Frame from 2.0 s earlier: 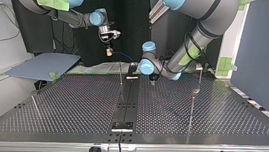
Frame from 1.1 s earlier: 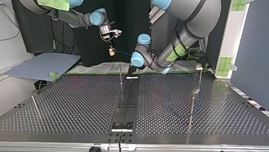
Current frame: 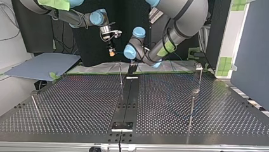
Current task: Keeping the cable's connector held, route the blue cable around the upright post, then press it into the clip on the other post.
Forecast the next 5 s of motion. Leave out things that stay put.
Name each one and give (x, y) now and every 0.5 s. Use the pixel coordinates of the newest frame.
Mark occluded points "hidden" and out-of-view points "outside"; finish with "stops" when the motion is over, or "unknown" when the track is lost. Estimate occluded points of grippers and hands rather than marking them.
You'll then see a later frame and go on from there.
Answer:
blue cable: (169, 84) (169, 84) (169, 83) (169, 82) (168, 82) (167, 81) (165, 81) (165, 80) (164, 79) stops
robot's left gripper: (134, 60) (132, 62) (133, 63) (132, 63) (130, 67) (130, 68) (129, 69) (129, 69) (128, 68) stops
robot's right gripper: (113, 53) (113, 53) (112, 53) (111, 54) (107, 57) (105, 60) (103, 62) (101, 62) (99, 63) stops

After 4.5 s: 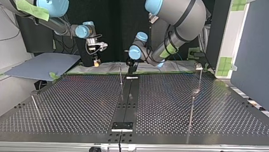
blue cable: (163, 79) (163, 78) (163, 78) (163, 78) (163, 79) (163, 79) (162, 79) (161, 80) (160, 80) stops
robot's left gripper: (127, 66) (126, 67) (127, 67) (127, 68) (126, 71) (124, 70) (125, 71) (126, 74) (128, 75) (131, 77) (130, 76)
robot's right gripper: (97, 64) (97, 64) (97, 65) (97, 66) (97, 68) (97, 68) (97, 68) (95, 71) (93, 73) stops

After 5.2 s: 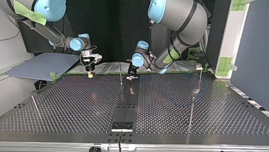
robot's left gripper: (130, 76) (130, 72) (126, 70) (125, 66) (123, 65) (123, 64) (120, 63) (128, 60) (135, 54) (140, 47) (146, 41)

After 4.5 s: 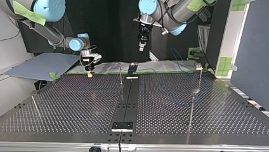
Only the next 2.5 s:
robot's left gripper: (140, 47) (146, 41) (143, 44) stops
robot's right gripper: (91, 74) (91, 74) (97, 76) stops

